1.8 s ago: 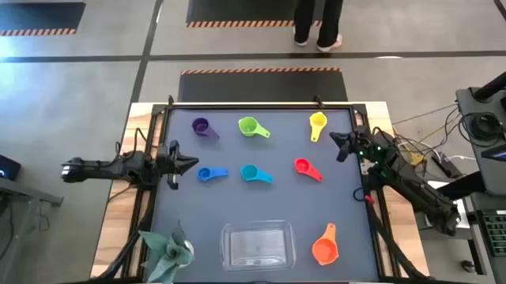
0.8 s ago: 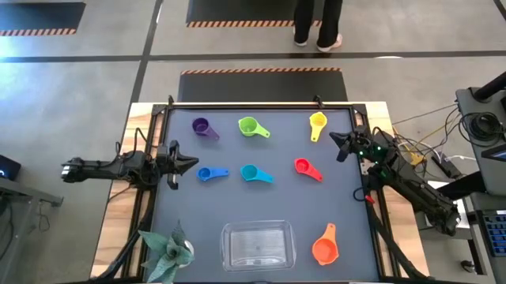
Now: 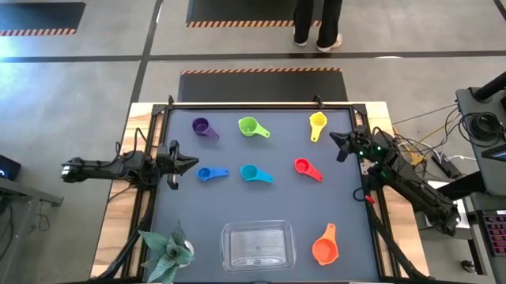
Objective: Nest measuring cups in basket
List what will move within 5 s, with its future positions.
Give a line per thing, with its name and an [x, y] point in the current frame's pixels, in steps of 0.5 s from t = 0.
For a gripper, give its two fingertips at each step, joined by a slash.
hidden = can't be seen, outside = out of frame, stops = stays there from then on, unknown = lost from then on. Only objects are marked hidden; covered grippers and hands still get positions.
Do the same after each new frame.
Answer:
robot's right gripper: [328, 136]/[328, 136] [328, 136]/[328, 136] [328, 136]/[328, 136] [328, 136]/[328, 136] [328, 136]/[328, 136] [328, 136]/[328, 136] [328, 130]/[328, 130] [331, 118]/[331, 118] [309, 105]/[309, 105] [283, 110]/[283, 110] [264, 115]/[264, 115]

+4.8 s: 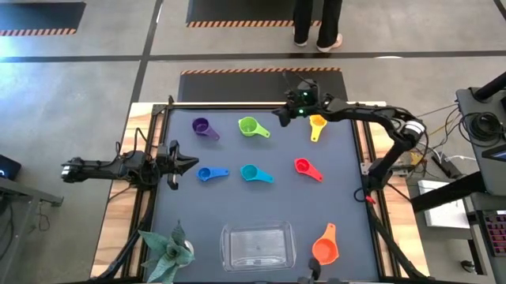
green measuring cup: [252, 127] [252, 127] [252, 127] [252, 127] [252, 127] [252, 127] [252, 127] [252, 127] [253, 127] [256, 124] [267, 120]
robot's right gripper: [272, 112]/[272, 112] [262, 117]/[262, 117] [264, 119]/[264, 119] [263, 127]/[267, 121] [261, 131]/[267, 122] [262, 135]/[269, 125] [260, 137]/[267, 127] [260, 135]/[266, 127] [262, 135]/[264, 132] [264, 132]/[267, 128] [280, 128]/[281, 124]

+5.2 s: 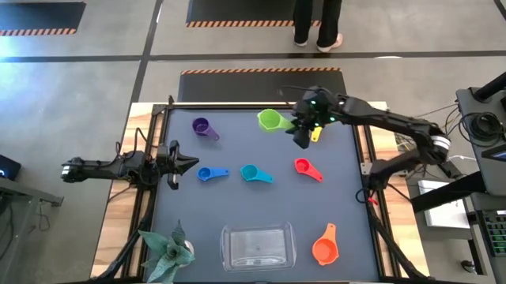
green measuring cup: [274, 121] [290, 146] [291, 163] [302, 191] [313, 215] [319, 222] [325, 230] [327, 235] [329, 241] [330, 246] [329, 246]
robot's right gripper: [287, 132]/[288, 127] [303, 156]/[304, 151] [305, 173]/[305, 168] [307, 188]/[306, 183] [336, 218]/[332, 212] [348, 221]/[343, 214] [342, 230]/[338, 224] [344, 237]/[340, 231] [342, 239]/[338, 232] [343, 244]/[335, 233] [341, 242]/[330, 230]

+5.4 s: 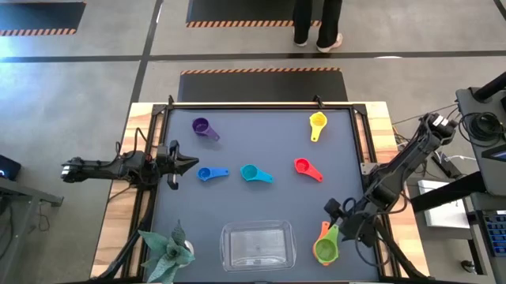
green measuring cup: [328, 245] [327, 245] [326, 246] [324, 247] [324, 247] [324, 248] [323, 249] [321, 250] [316, 245] [307, 223] [305, 204]
orange measuring cup: [325, 245] [325, 245] [324, 246] [322, 248] [322, 248] [322, 248] [322, 249] [320, 251] [316, 246] [307, 224] [304, 205]
robot's right gripper: [342, 241]/[330, 230] [335, 241]/[323, 232] [333, 241]/[321, 232] [331, 239]/[319, 231] [331, 239]/[316, 230] [329, 240]/[313, 232] [327, 242]/[311, 235] [324, 240]/[315, 235] [323, 236]/[317, 232] [316, 217]/[312, 211] [320, 202]/[317, 195]

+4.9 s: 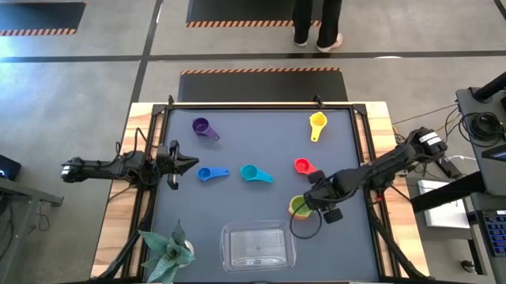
robot's left gripper: [199, 160]/[199, 160] [199, 160]/[199, 160] [199, 160]/[199, 160] [199, 160]/[199, 160] [199, 160]/[199, 160] [199, 160]/[199, 160] [198, 156]/[198, 156] [198, 156]/[198, 156] [176, 131]/[176, 131] [176, 125]/[176, 125] [167, 113]/[167, 113]
robot's right gripper: [318, 204]/[315, 197] [321, 199]/[319, 192] [321, 204]/[318, 191] [298, 198]/[297, 186] [286, 184]/[287, 172] [285, 176]/[287, 164] [273, 162]/[274, 151] [257, 150]/[259, 142] [240, 134]/[244, 127] [240, 129]/[245, 122] [241, 128]/[246, 121]

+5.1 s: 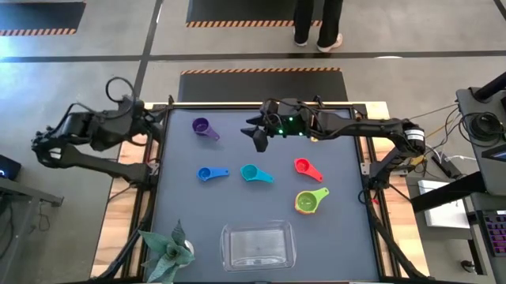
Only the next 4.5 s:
robot's left gripper: [168, 109]/[168, 109] [179, 98]/[179, 98] [212, 119]/[212, 119] [204, 123]/[204, 123] [195, 128]/[202, 129] [194, 128]/[203, 128] [193, 125]/[201, 124] [199, 128]/[208, 127] [207, 132]/[214, 131] [212, 130]/[218, 129]
robot's right gripper: [243, 129]/[247, 122] [251, 130]/[255, 122] [260, 132]/[264, 123] [268, 144]/[271, 134] [280, 144]/[284, 135] [296, 145]/[300, 137] [305, 144]/[309, 136] stops

